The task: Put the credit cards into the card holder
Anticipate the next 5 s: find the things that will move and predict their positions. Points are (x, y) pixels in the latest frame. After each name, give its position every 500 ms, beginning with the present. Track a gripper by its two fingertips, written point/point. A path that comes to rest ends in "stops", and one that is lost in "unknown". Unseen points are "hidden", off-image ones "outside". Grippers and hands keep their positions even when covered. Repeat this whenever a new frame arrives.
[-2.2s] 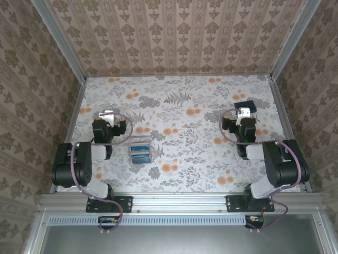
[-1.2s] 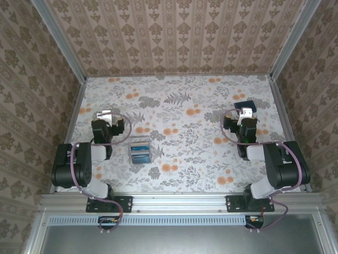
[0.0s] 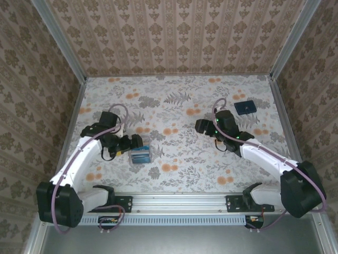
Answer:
clear plastic tray with cards: (140, 150) (142, 149) (144, 148) (153, 147) (168, 146) (173, 140) (176, 134) (179, 129) (181, 125) stops
robot's left gripper: (124, 152)/(140, 146) (131, 162)/(147, 155) (130, 154)/(147, 149) (130, 148)/(146, 143) (155, 149)/(169, 144) (164, 147)/(177, 141) (169, 142)/(181, 135) (189, 137)/(198, 130) (174, 124)/(185, 119) (139, 123)/(154, 119) (132, 127)/(149, 122)
robot's right gripper: (198, 123)/(212, 126) (192, 129)/(207, 131) (191, 128)/(206, 130) (191, 127)/(205, 128) (186, 129)/(197, 131) (177, 132)/(184, 135) (166, 115)/(174, 119) (198, 105)/(206, 112) (223, 108)/(239, 118) (245, 97)/(259, 107) (244, 101)/(257, 112)

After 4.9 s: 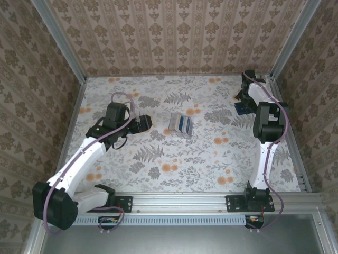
dark blue card holder: (245, 107) (236, 115) (225, 125) (214, 137) (214, 137) (210, 140) (201, 143) (192, 146) (191, 147) (193, 147) (198, 149)
robot's left gripper: (132, 126)/(149, 121) (131, 130)/(148, 125) (131, 129)/(147, 124) (144, 136)/(160, 137) (143, 141)/(159, 141) (145, 142)/(161, 140) (150, 151)/(164, 150) (160, 143)/(172, 144) (174, 144)/(184, 148) (183, 146)/(189, 148) (189, 149)/(193, 151)
robot's right gripper: (244, 101)/(257, 111) (240, 106)/(250, 116) (217, 124)/(230, 128) (212, 136)/(228, 139) (209, 137)/(226, 137) (198, 147)/(213, 145) (178, 153)/(192, 154) (195, 147)/(205, 151) (199, 146)/(207, 149) (203, 145)/(211, 148) (201, 145)/(209, 148)

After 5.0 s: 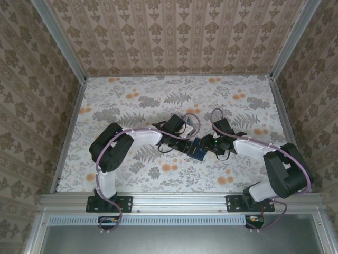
dark blue card holder: (198, 149) (198, 149) (197, 148) (198, 146) (197, 147) (195, 149) (193, 151) (192, 152) stops
robot's left gripper: (189, 149)/(193, 151) (190, 148)/(192, 148) (190, 147)/(190, 147) (192, 144)/(192, 144) (192, 145)/(192, 145) (192, 145)/(192, 145) (185, 153)/(185, 153) (177, 155)/(182, 154) (175, 155)/(181, 154) (177, 154)/(183, 154) (180, 155)/(184, 155)
robot's right gripper: (201, 145)/(209, 148) (201, 146)/(206, 148) (200, 144)/(208, 146) (197, 149)/(204, 151) (200, 147)/(207, 147) (200, 147)/(203, 147) (204, 148)/(205, 148) (205, 150)/(210, 151) (206, 149)/(211, 150) (195, 156)/(201, 157) (193, 156)/(198, 158)

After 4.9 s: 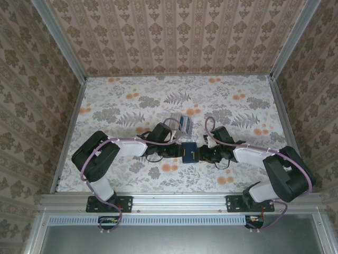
dark blue card holder: (190, 152) (191, 153) (191, 153) (192, 154) (186, 154) (180, 153) (174, 153) (173, 152) stops
robot's left gripper: (179, 154)/(184, 154) (182, 155)/(185, 154) (172, 152)/(177, 148) (162, 148)/(170, 145) (162, 154)/(169, 150) (166, 153)/(174, 149) (166, 152)/(176, 148) (165, 152)/(176, 148) (166, 151)/(175, 148) (164, 148)/(171, 145) (164, 148)/(169, 146)
robot's right gripper: (194, 157)/(199, 159) (192, 154)/(196, 156) (189, 152)/(190, 152) (190, 156)/(192, 156) (178, 163)/(186, 160) (172, 159)/(178, 156) (174, 158)/(175, 158) (173, 156)/(175, 155) (169, 157)/(172, 155) (175, 152)/(181, 150) (178, 153)/(185, 153)

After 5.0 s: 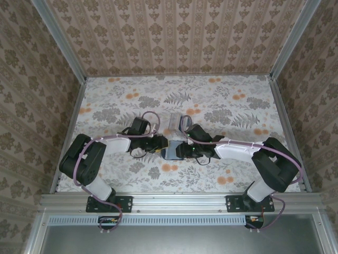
robot's right gripper: (178, 153)/(185, 153) (181, 154)/(189, 155) (180, 152)/(186, 154) (181, 150)/(184, 152) (183, 146)/(185, 147) (183, 147)/(184, 149) (181, 150)/(183, 151) (180, 151)/(182, 152) (178, 151)/(182, 153) (177, 151)/(182, 153) (180, 149)/(184, 152)

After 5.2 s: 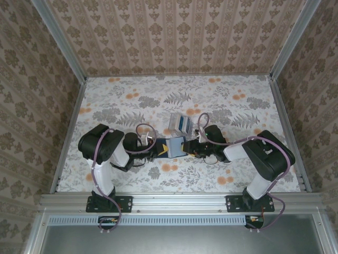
robot's left gripper: (167, 150)/(167, 149) (167, 150)/(167, 149) (167, 149)/(167, 149) (167, 149)/(168, 148) (168, 149)/(168, 148) (170, 150)/(170, 149) (170, 149)/(170, 149) (170, 149)/(170, 149) (169, 149)/(169, 148) (163, 148)/(165, 143) (162, 148)/(164, 143)
robot's right gripper: (182, 149)/(186, 151) (184, 150)/(186, 152) (183, 151)/(185, 152) (181, 151)/(184, 152) (180, 150)/(183, 152) (178, 150)/(182, 152) (175, 149)/(180, 151) (172, 148)/(177, 151) (173, 150)/(175, 151) (173, 152)/(176, 153) (168, 154)/(176, 154)

